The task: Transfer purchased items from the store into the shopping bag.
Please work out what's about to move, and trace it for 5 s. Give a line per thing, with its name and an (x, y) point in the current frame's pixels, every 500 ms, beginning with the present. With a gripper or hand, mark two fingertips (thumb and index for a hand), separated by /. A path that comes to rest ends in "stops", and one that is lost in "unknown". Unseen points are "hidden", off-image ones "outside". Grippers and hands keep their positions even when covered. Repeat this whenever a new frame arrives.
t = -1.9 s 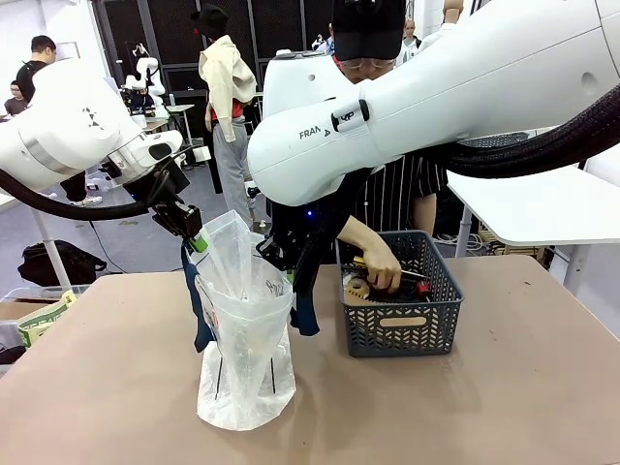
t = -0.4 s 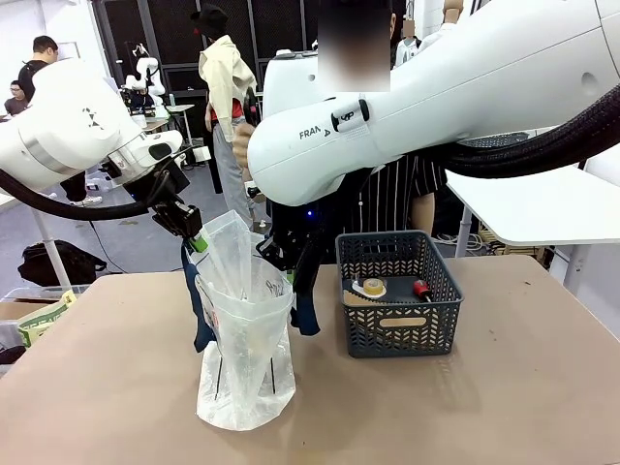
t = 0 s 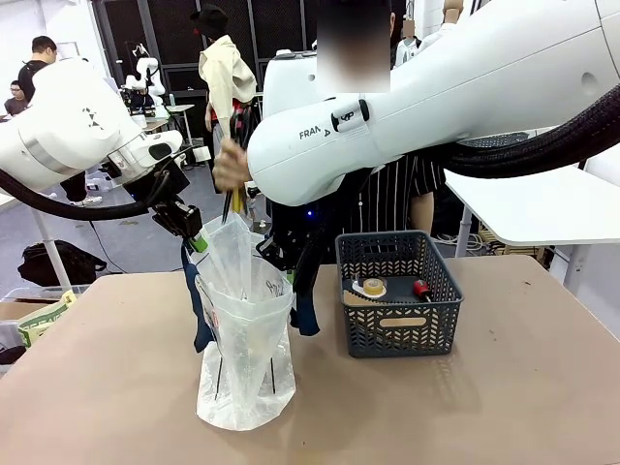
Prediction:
red and black hand tools: (237, 158) (225, 228) hidden hidden hidden hidden hidden hidden hidden hidden hidden
yellow utility knife: (237, 184) (232, 254) (241, 314) stops
brown spiral notebook: (389, 322) (389, 322) (389, 322) (389, 322) (389, 322) (389, 321) (389, 243) hidden (226, 78) (223, 158) (221, 231)
hand on the left: (239, 153)/(231, 144) (242, 247)/(231, 259) (258, 256)/(219, 282) (315, 271)/(294, 292) (372, 286)/(370, 301) (373, 295)/(387, 304) (354, 215)/(366, 219) (287, 129)/(283, 122) (229, 37)/(211, 12) (215, 111)/(202, 121) (234, 97)/(222, 100)

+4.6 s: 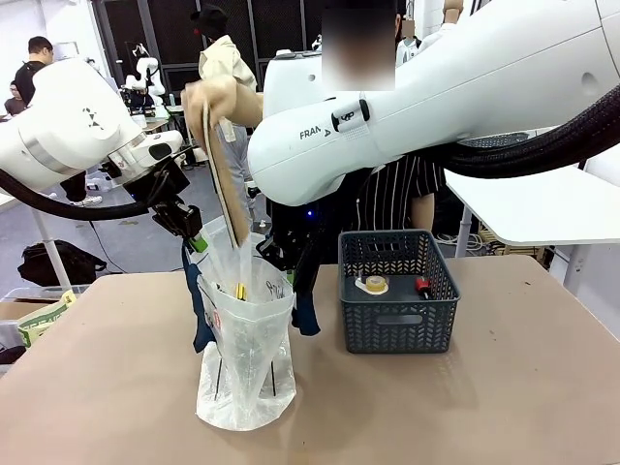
brown spiral notebook: (223, 174) (221, 245) (219, 315) stops
tape roll in white dispenser: (373, 285) (373, 285) (373, 285) (373, 285) (373, 285) hidden hidden hidden (221, 145) (214, 203) hidden
stubby red and black screwdriver: (423, 288) (423, 288) (423, 288) (423, 288) (423, 288) hidden hidden hidden hidden (206, 186) hidden
hand on the left: (212, 126)/(201, 143) (240, 90)/(228, 89) (267, 53)/(255, 34) (356, 194)/(360, 188) (402, 267)/(416, 269) (385, 239)/(397, 238) (369, 211)/(378, 207) (307, 164)/(304, 160) (233, 142)/(202, 144) (240, 191)/(183, 202) (230, 187)/(184, 193)

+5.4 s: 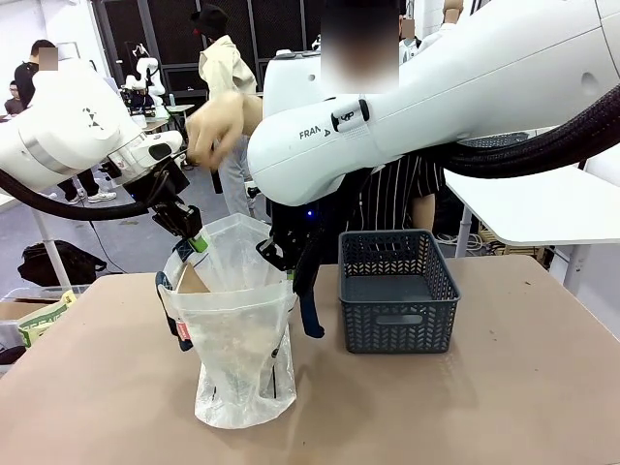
dark gray plastic basket: (398, 292) (398, 292) (398, 292) (380, 266) (361, 240) (398, 218) (468, 191) (500, 181) (530, 182) (551, 185) (556, 186)
left gripper: (200, 251)/(204, 247) (200, 251)/(204, 247) (200, 251)/(204, 247) (214, 247)/(218, 243) (228, 244)/(232, 240) (239, 240)/(243, 236) (241, 236)/(245, 232) (241, 234)/(245, 230) (241, 233)/(245, 229) (239, 234)/(246, 224) (233, 240)/(249, 212)
right gripper: (289, 281)/(293, 281) (289, 281)/(293, 281) (289, 281)/(293, 281) (275, 277)/(279, 277) (261, 272)/(265, 272) (245, 271)/(249, 271) (233, 274)/(237, 274) (225, 274)/(229, 274) (220, 272)/(224, 272) (217, 271)/(221, 271) (213, 272)/(217, 272)
hand on the left: (214, 165)/(192, 161) outside (332, 254)/(334, 271) (327, 228)/(325, 244) (323, 202)/(317, 216) (354, 190)/(351, 214) (431, 189)/(428, 200) (467, 172)/(483, 181) (502, 166)/(523, 177) (521, 179)/(539, 190) (518, 194)/(538, 201)
hand on the right: outside outside (432, 235)/(447, 258) (407, 213)/(423, 231) (382, 191)/(399, 205) (387, 178)/(404, 186) outside (459, 156)/(472, 161) (482, 154)/(494, 164) (501, 158)/(511, 174) (497, 166)/(504, 182)

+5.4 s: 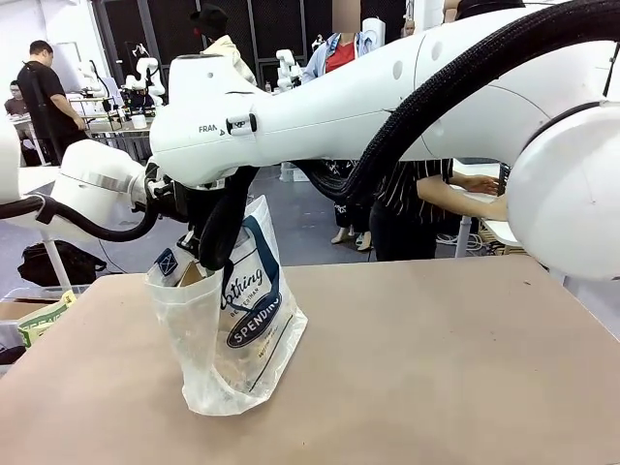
left gripper: (227, 244)/(252, 203) (225, 244)/(251, 204) (222, 246)/(247, 211) (233, 244)/(251, 221) (245, 243)/(255, 230) (254, 241)/(259, 237) stops
right gripper: (210, 273)/(214, 273) (210, 278)/(214, 278) (206, 282)/(210, 282) (206, 282)/(210, 282) (206, 283)/(210, 283) (205, 283)/(211, 282) (198, 286)/(217, 279) (191, 288)/(222, 276) (191, 284)/(232, 268) (215, 253)/(260, 238) (314, 232)/(367, 220)
hand on the right: (495, 177)/(500, 186) (495, 177)/(498, 186) (480, 180)/(484, 187) outside outside outside outside outside outside (469, 189)/(476, 186) outside

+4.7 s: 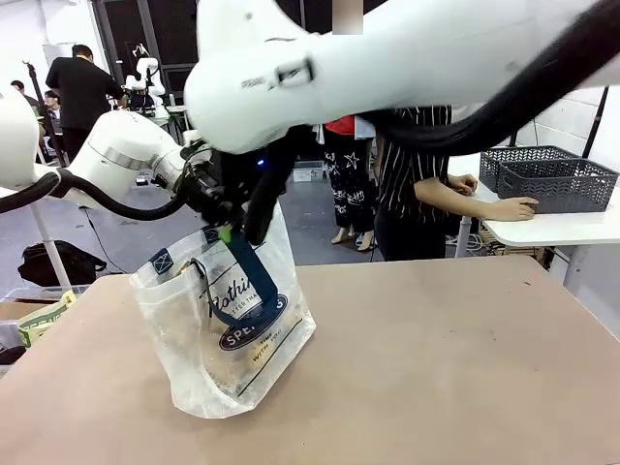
translucent white shopping bag with blue handles: (226, 313) (226, 313) (226, 313) (224, 312) (169, 292) (91, 279) (59, 301) (37, 297) (34, 306) (45, 311) (51, 310)
yellow utility knife: (258, 356) (258, 356) (258, 356) (257, 356) (215, 341) (135, 344) (100, 368) (79, 362) (83, 370) (95, 376) (96, 378)
brown spiral notebook: (210, 317) (210, 317) (210, 317) (209, 317) (161, 309) (80, 307) (44, 331) (26, 327) (26, 336) (37, 341) (42, 340)
left gripper: (253, 240)/(259, 236) (253, 240)/(259, 236) (253, 240)/(259, 236) (251, 241)/(256, 236) (206, 219)/(212, 215) (126, 216)/(132, 212) (86, 226)/(92, 222) (63, 225)/(70, 220) (31, 228)/(60, 219) (61, 221)/(103, 212) (132, 206)/(174, 202)
right gripper: (225, 241)/(271, 226) (373, 225)/(431, 217) (494, 255)/(566, 261) (532, 283)/(609, 302) stops

